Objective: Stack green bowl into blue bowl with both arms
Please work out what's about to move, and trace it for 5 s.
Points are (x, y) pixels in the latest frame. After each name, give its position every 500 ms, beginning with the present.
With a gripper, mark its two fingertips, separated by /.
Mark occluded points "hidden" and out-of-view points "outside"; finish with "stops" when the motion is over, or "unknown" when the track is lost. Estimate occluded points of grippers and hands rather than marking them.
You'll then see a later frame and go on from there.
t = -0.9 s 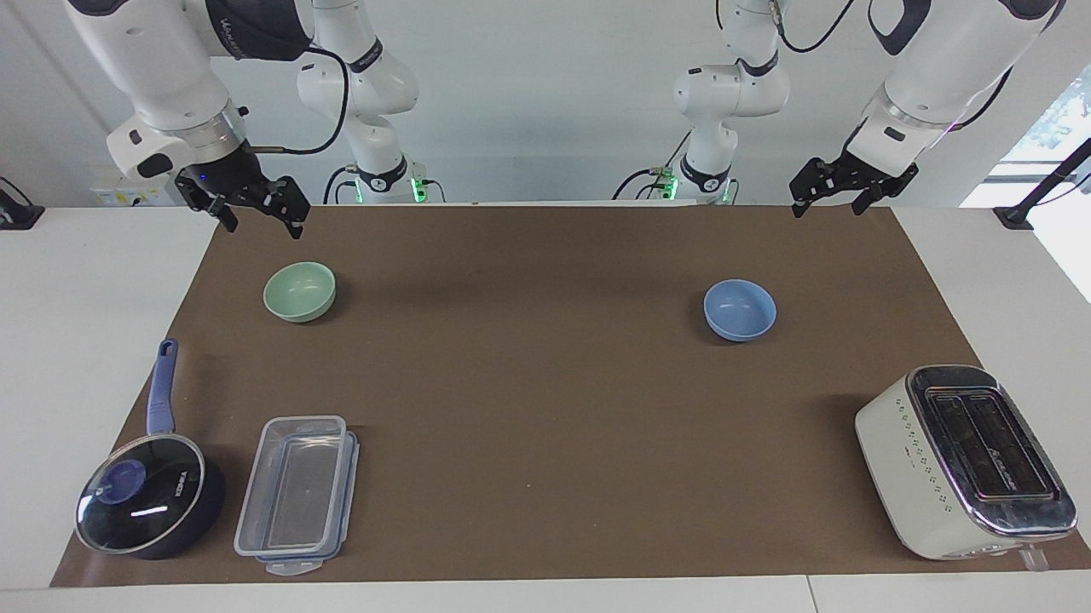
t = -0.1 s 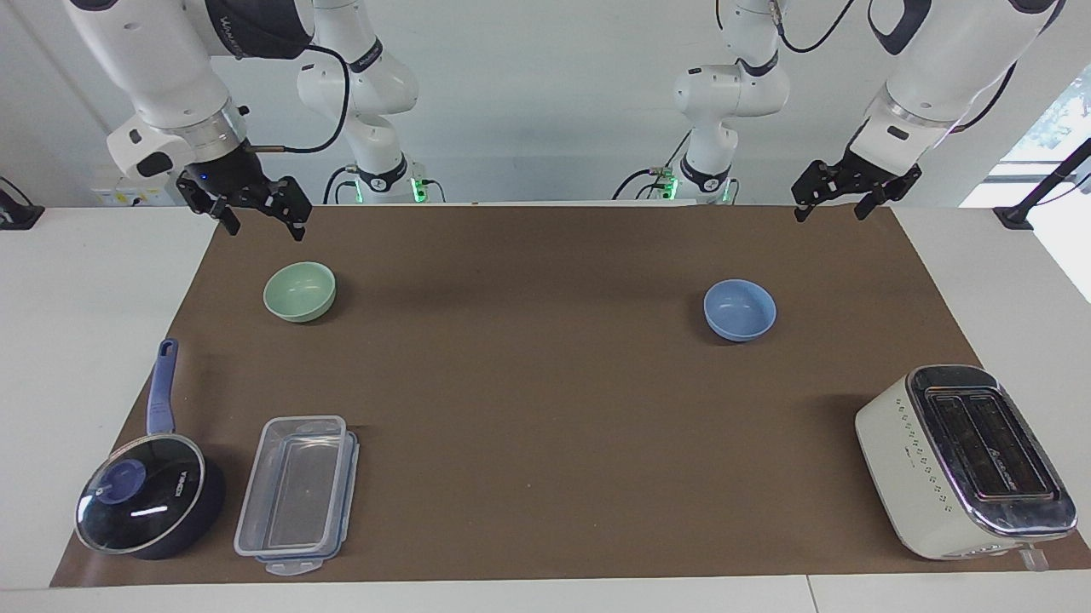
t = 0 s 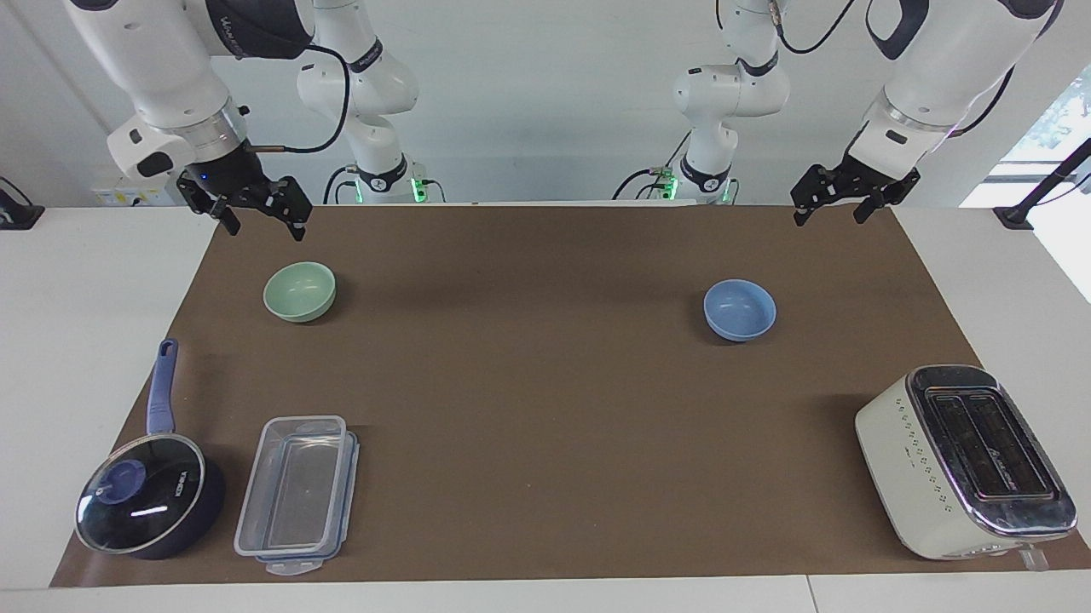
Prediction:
green bowl: (300, 293) (300, 293) (300, 293) (300, 293) (300, 293) (300, 293) (300, 293) (301, 293) (305, 290) (332, 283) (441, 279)
blue bowl: (740, 310) (740, 310) (740, 310) (739, 310) (734, 310) (718, 307) (589, 302) (542, 305) stops
robot's left gripper: (802, 221)/(858, 218) (774, 273)/(825, 274) (758, 301)/(804, 305) (753, 307)/(789, 311) (768, 312)/(770, 312) (768, 308)/(770, 308) (607, 294)/(609, 294) (573, 302)/(574, 302) (571, 307)/(586, 305) (693, 279)/(742, 275) (805, 236)/(859, 234)
robot's right gripper: (238, 230)/(298, 236) (240, 231)/(301, 236) (236, 241)/(294, 245) (236, 261)/(286, 262) (244, 283)/(290, 281) (248, 291)/(291, 289) (251, 292)/(290, 291) (265, 295)/(281, 295) (270, 290)/(272, 290) (289, 283)/(292, 283) (398, 280)/(401, 279)

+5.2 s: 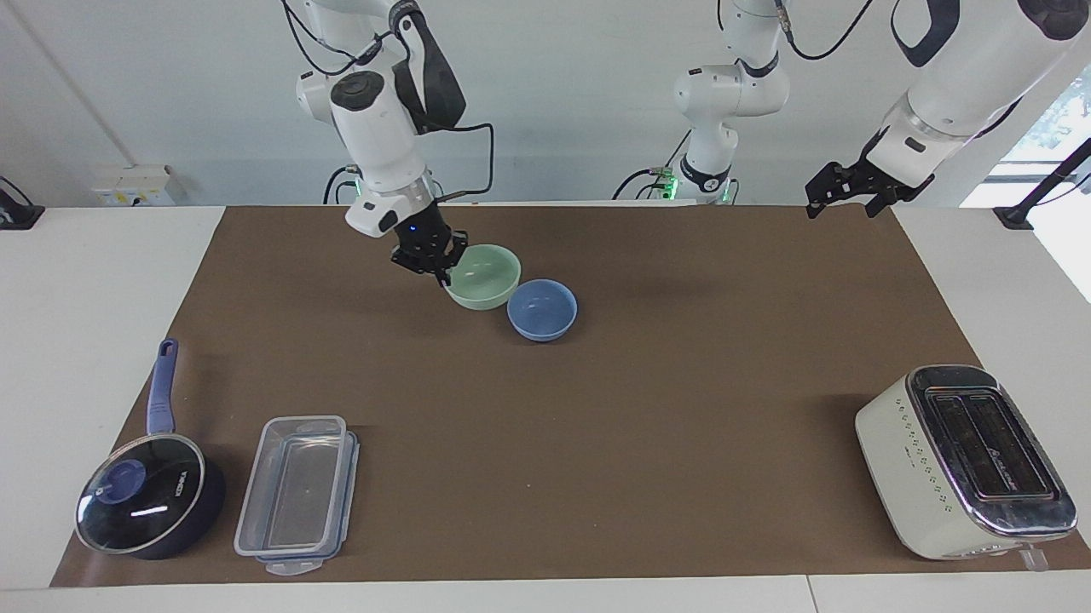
green bowl: (482, 278) (546, 285) (546, 288) (544, 292) (541, 293) (541, 296) (542, 305) stops
robot's right gripper: (444, 284)/(446, 284) (514, 296)/(516, 295) (512, 299)/(514, 299) (510, 304)/(512, 303) (508, 304)/(510, 303) (507, 305)/(511, 304) (488, 308)/(525, 295) (409, 288)/(458, 279) (317, 287)/(367, 288) (281, 282)/(332, 286) (259, 262)/(315, 267)

